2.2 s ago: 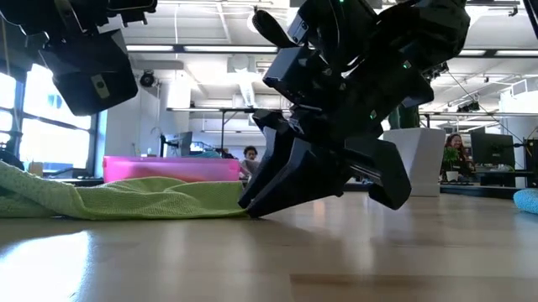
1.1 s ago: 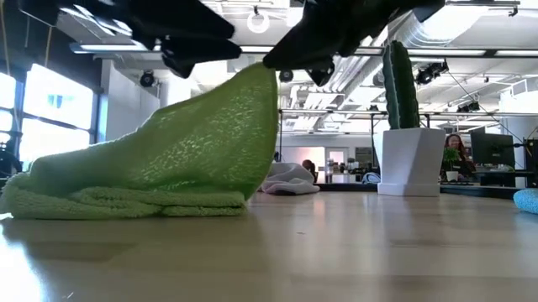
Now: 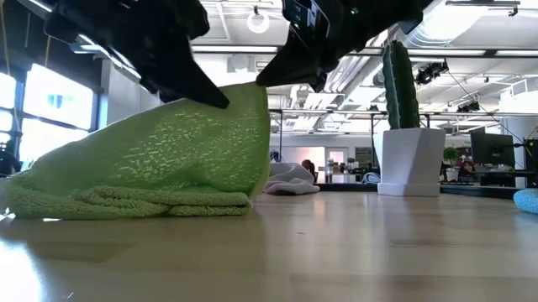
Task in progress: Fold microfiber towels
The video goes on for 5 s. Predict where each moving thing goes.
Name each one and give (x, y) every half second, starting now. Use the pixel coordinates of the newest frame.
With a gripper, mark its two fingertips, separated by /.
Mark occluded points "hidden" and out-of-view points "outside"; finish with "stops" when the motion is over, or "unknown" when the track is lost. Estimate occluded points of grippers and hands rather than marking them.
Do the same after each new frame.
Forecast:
light green microfiber towel: (156, 161) (156, 143) (170, 176) (172, 183) (172, 183) (174, 179) (178, 167) (182, 170) (216, 137) (250, 105) (258, 103)
robot's left gripper: (227, 112)/(225, 104) (153, 83)/(118, 49) (141, 86)/(110, 54) (190, 134)/(180, 128) (247, 107)/(251, 98) (219, 108)/(208, 81) (144, 136)/(121, 102) (113, 172)/(111, 169) (132, 97)/(132, 97) (192, 29)/(192, 29) (202, 22)/(202, 22)
robot's right gripper: (257, 83)/(257, 83) (272, 107)/(272, 107) (271, 108)/(271, 108) (271, 105)/(271, 105) (268, 99)/(268, 99) (265, 96)/(265, 96) (265, 97)/(265, 97) (265, 97)/(265, 97) (293, 78)/(293, 78) (327, 27)/(327, 27) (337, 5)/(337, 5)

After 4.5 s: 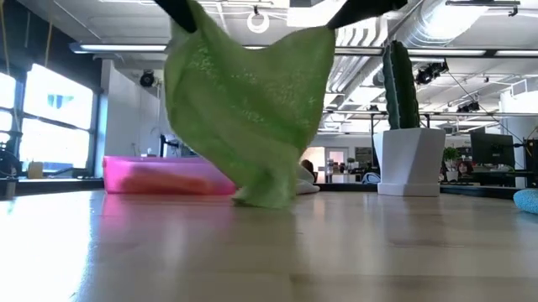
light green microfiber towel: (250, 105) (258, 103) (265, 100) (273, 110) (285, 136) (296, 162) (301, 180) (298, 185) (298, 189) (294, 200) (294, 200)
robot's left gripper: (192, 29)/(192, 29) (202, 22)/(202, 22) (212, 15)/(212, 15) (199, 55)/(199, 55) (145, 142)/(145, 142) (150, 146)/(150, 146) (206, 157)/(206, 157) (217, 163)/(217, 163) (218, 177)/(218, 177) (219, 166)/(213, 174) (196, 173)/(185, 177)
robot's right gripper: (327, 27)/(327, 27) (337, 5)/(337, 5) (338, 10)/(338, 10) (376, 55)/(376, 55) (471, 115)/(471, 115) (465, 125)/(465, 125) (408, 152)/(408, 152) (390, 160)/(390, 160) (388, 161)/(388, 161) (393, 164)/(387, 160) (402, 180)/(399, 177)

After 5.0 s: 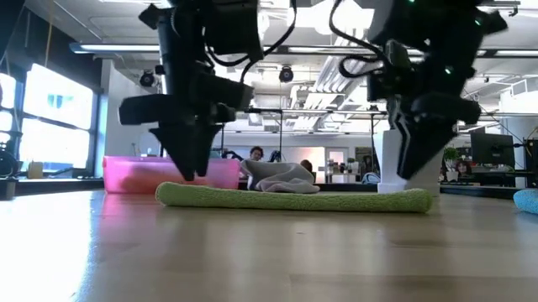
light green microfiber towel: (294, 200) (301, 201) (308, 202) (312, 202) (315, 202) (322, 201) (386, 190) (392, 179) (380, 173) (373, 180) (367, 188)
robot's left gripper: (196, 173)/(185, 177) (200, 199)/(194, 203) (190, 204)/(182, 208) (202, 199)/(195, 203) (205, 196)/(199, 201) (184, 202)/(177, 207) (176, 202)/(169, 206) (178, 201)/(173, 205) (203, 189)/(202, 193) (213, 184)/(210, 189) (219, 181)/(217, 186)
robot's right gripper: (402, 180)/(399, 177) (410, 177)/(416, 183) (404, 189)/(425, 203) (392, 198)/(411, 213) (400, 205)/(403, 207) (420, 207)/(420, 207) (460, 172)/(460, 172) (408, 124)/(408, 124) (364, 141)/(364, 141) (336, 137)/(336, 137) (316, 141)/(327, 146)

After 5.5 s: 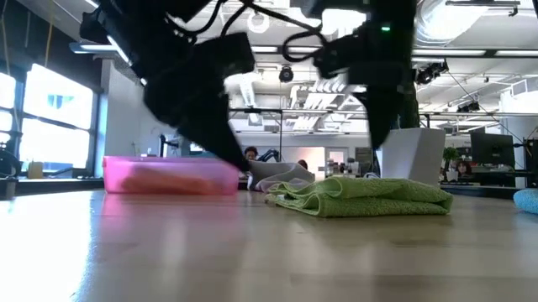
light green microfiber towel: (361, 197) (361, 197) (361, 197) (361, 197) (361, 197) (361, 197) (362, 197) (365, 197) (376, 196) (390, 198) (371, 189)
robot's left gripper: (245, 166)/(246, 167) (266, 157)/(270, 153) (268, 167)/(278, 155) (266, 167)/(275, 154) (265, 167)/(275, 152) (265, 167)/(275, 151) (253, 185)/(267, 167) (272, 212)/(303, 183) (302, 214)/(332, 188) (315, 203)/(316, 202) (335, 164)/(336, 163)
robot's right gripper: (377, 150)/(380, 146) (405, 150)/(405, 149) (412, 156)/(410, 159) (408, 117)/(403, 122) (412, 107)/(408, 114) (416, 112)/(412, 120) (416, 112)/(412, 120) (417, 113)/(412, 121) stops

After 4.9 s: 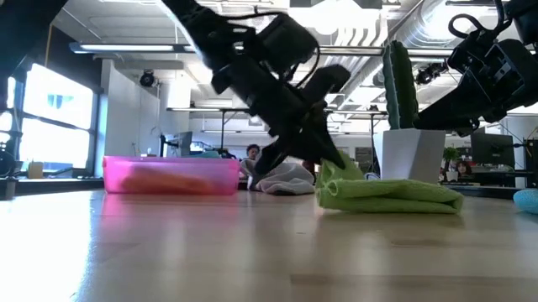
light green microfiber towel: (385, 191) (279, 172) (212, 161) (183, 159) stops
darker green microfiber towel: hidden hidden hidden hidden hidden hidden hidden hidden hidden (53, 208) (277, 202)
robot's left gripper: (337, 169)/(338, 169) (265, 134)/(265, 134) (208, 145)/(208, 145) (168, 149)/(169, 150) (158, 153)/(160, 154) (167, 131)/(178, 135) (154, 102)/(162, 97) outside outside outside (278, 167)/(291, 160)
robot's right gripper: (418, 117)/(413, 124) (419, 119)/(414, 127) (419, 120)/(415, 127) (419, 120)/(415, 127) (419, 120)/(415, 128) (419, 121)/(415, 128) (419, 122)/(415, 129) (420, 123)/(416, 129) (421, 126)/(417, 132) (423, 130)/(418, 136) (424, 134)/(420, 139)

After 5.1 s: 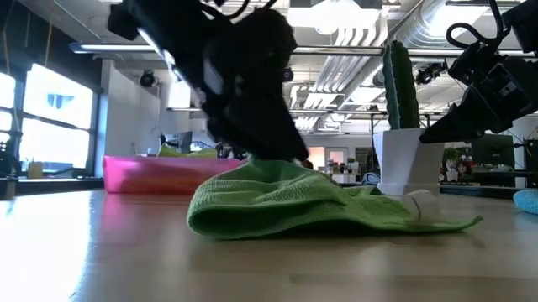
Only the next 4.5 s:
darker green microfiber towel: (307, 201) (304, 195) (304, 195) (304, 195) (304, 195) (304, 195) (304, 195) (305, 193) (306, 190) (323, 186)
robot's left gripper: (286, 164)/(300, 157) (274, 114)/(277, 75) (273, 117)/(287, 120) (272, 126)/(298, 108) (264, 121)/(291, 96) (264, 120)/(291, 95) (258, 117)/(284, 89) (256, 117)/(282, 89) (256, 117)/(274, 100) (288, 91)/(304, 92)
robot's right gripper: (424, 134)/(420, 139) (425, 136)/(421, 141) (424, 134)/(420, 139) (420, 132)/(419, 141) (417, 116)/(410, 124) (413, 137)/(399, 137) (385, 177)/(371, 171) (358, 201)/(347, 190) (350, 179)/(350, 179) (373, 135)/(373, 135)

